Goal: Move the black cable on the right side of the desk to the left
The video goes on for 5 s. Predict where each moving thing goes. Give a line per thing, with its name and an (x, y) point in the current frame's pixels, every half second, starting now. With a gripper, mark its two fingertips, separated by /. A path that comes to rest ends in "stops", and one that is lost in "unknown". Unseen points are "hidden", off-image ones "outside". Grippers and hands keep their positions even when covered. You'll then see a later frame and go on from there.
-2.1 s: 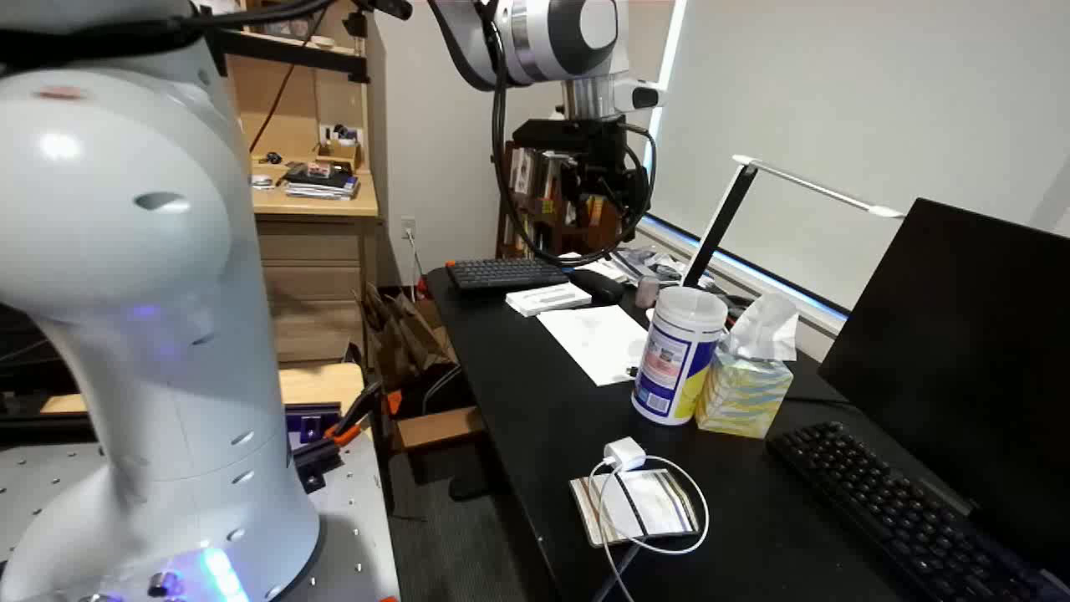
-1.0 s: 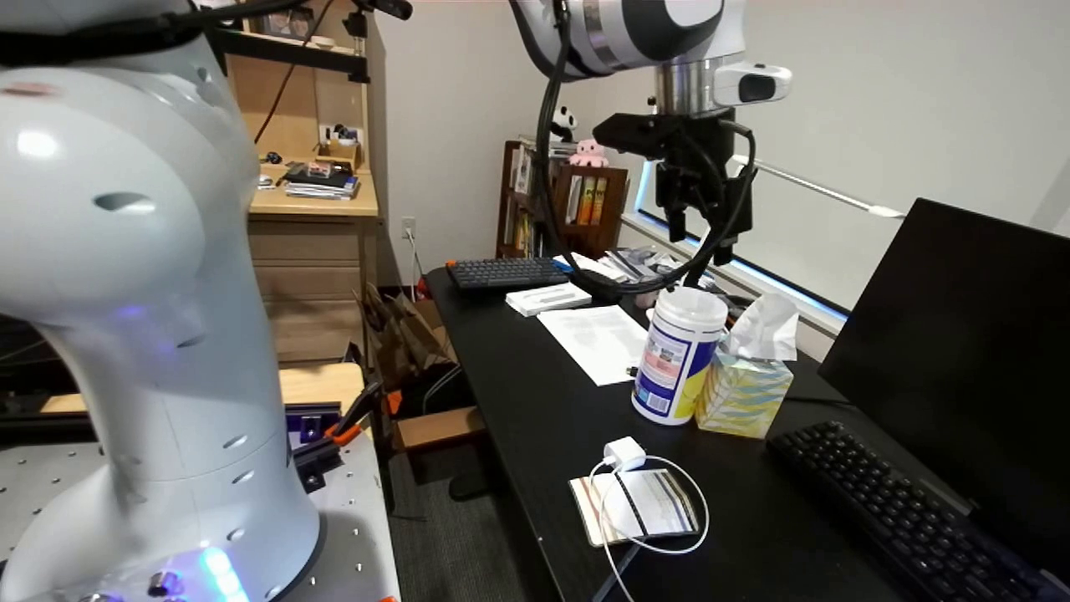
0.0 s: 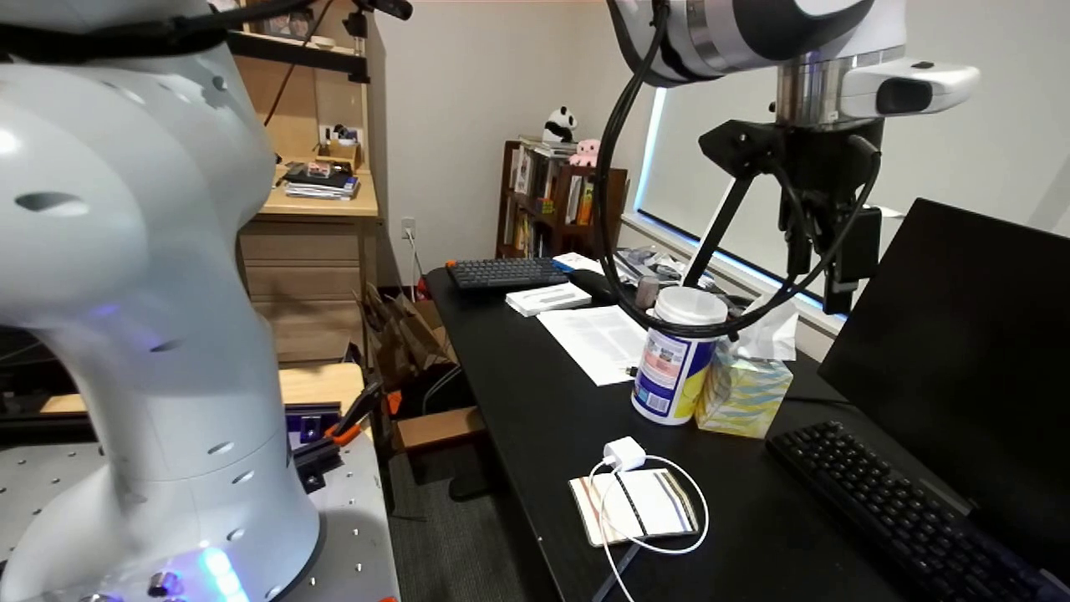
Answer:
gripper: (834, 310)/(800, 276) (857, 329)/(820, 293) (998, 450)/(945, 392) outside/(1065, 536) outside outside outside outside outside outside outside

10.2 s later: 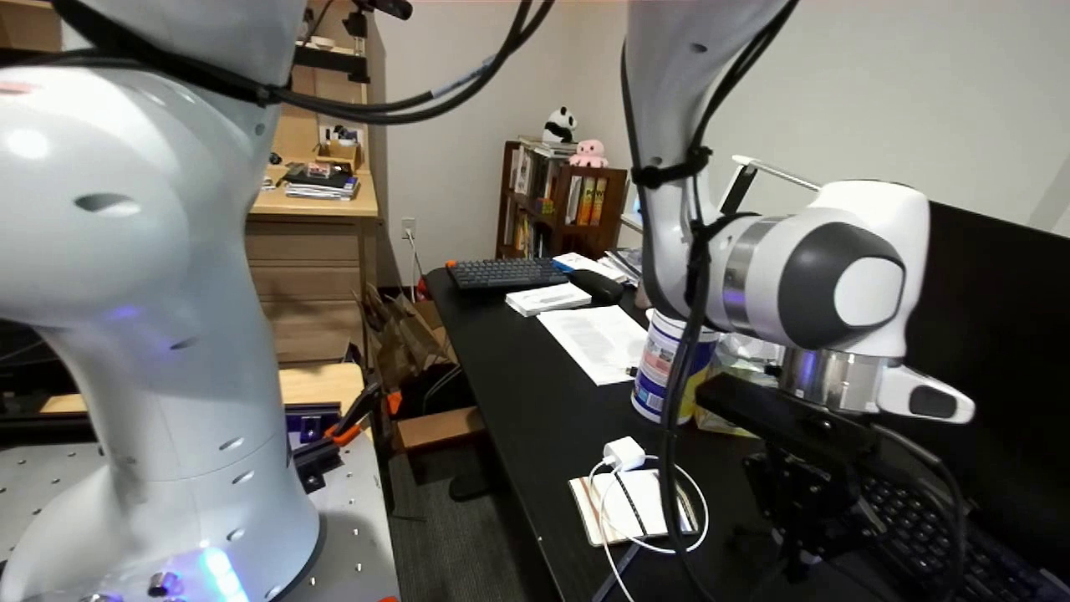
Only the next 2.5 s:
black cable: (772, 572) (650, 527) (625, 507) (631, 509) stops
gripper: (799, 580)/(795, 576) (680, 494)/(677, 492) (634, 429)/(631, 428) (614, 419)/(611, 418) (607, 443)/(583, 431) (715, 475)/(662, 436)

